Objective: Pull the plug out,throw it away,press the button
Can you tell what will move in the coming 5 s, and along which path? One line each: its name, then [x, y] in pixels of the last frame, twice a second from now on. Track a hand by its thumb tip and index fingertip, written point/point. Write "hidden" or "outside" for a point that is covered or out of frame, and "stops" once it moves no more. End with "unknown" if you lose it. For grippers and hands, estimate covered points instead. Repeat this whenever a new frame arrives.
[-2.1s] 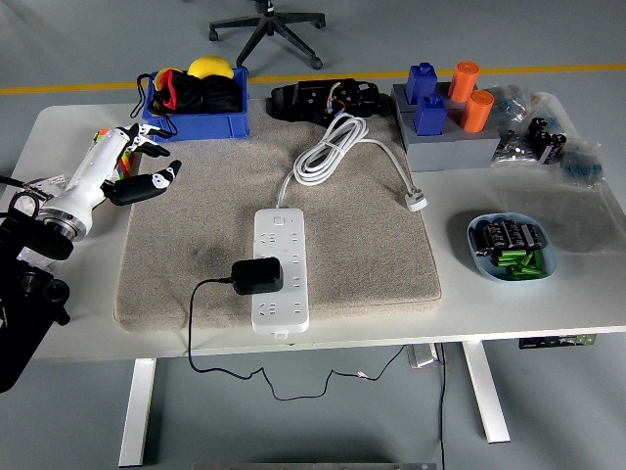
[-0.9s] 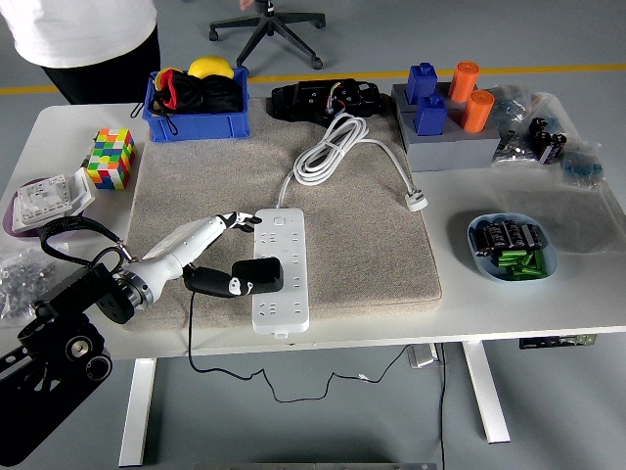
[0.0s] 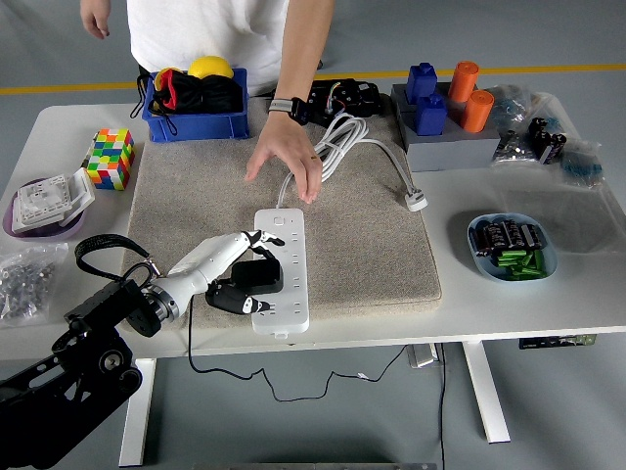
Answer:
black power adapter: [257, 276] [257, 276] [259, 270] [246, 236] [218, 210] [205, 221] [197, 227] [197, 227] hidden hidden hidden
white and black robot hand: [269, 306]/[284, 243] [264, 293]/[273, 253] [267, 285]/[271, 249] [252, 251]/[254, 216] [226, 222]/[225, 190] [216, 229]/[214, 193] [223, 222]/[223, 176] [268, 210]/[276, 175] [276, 217]/[289, 207] [273, 223]/[286, 222] [270, 223]/[284, 222]
human hand on the left: [107, 33]/[102, 38] [125, 19]/[120, 23] [120, 26]/[115, 30] [127, 36]/[121, 42] [132, 43]/[127, 48] [134, 45]/[129, 51] [136, 48]/[131, 53] [138, 50]/[133, 56] [139, 53]/[135, 58] [141, 54]/[137, 60] [143, 56]/[138, 63]
human hand with watch on the right: [247, 179]/[302, 199] [252, 215]/[304, 227] [252, 217]/[304, 227] [255, 214]/[304, 227] [273, 204]/[308, 224] [273, 205]/[307, 222] [273, 204]/[303, 215] [273, 203]/[291, 205] [274, 201]/[287, 204] stops

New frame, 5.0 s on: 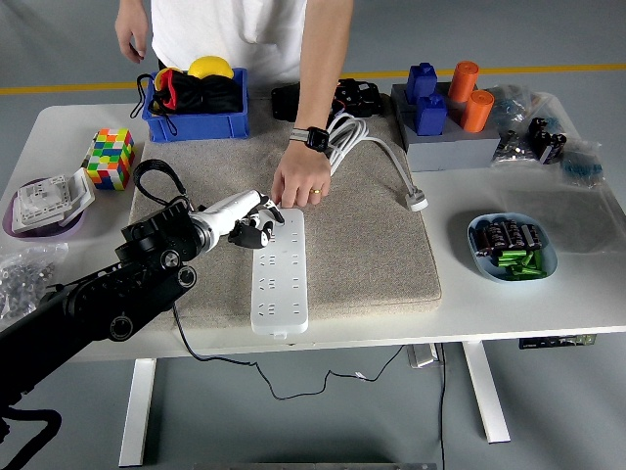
white and black robot hand: [270, 223]/[284, 222] [267, 224]/[283, 223] [252, 158]/[267, 154] [168, 136]/[162, 107] [124, 131]/[98, 95] [118, 123]/[88, 91] [117, 120]/[87, 87] [116, 117]/[85, 83] [115, 117]/[86, 85] [117, 119]/[89, 88] [117, 121]/[92, 91]
human hand with watch on the right: [274, 203]/[286, 208] [273, 204]/[285, 209] [274, 205]/[287, 208] [268, 181]/[285, 190] [208, 84]/[222, 91] outside outside outside outside outside outside

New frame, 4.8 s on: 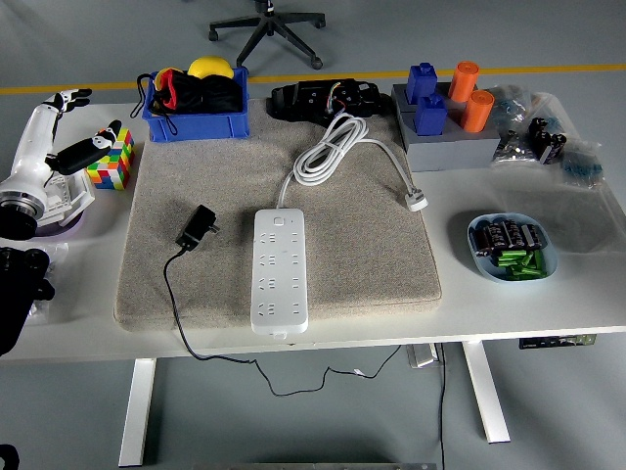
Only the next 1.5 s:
white and black robot hand: [117, 122]/[91, 92] [117, 120]/[93, 90] [114, 116]/[90, 86] [110, 110]/[87, 80]

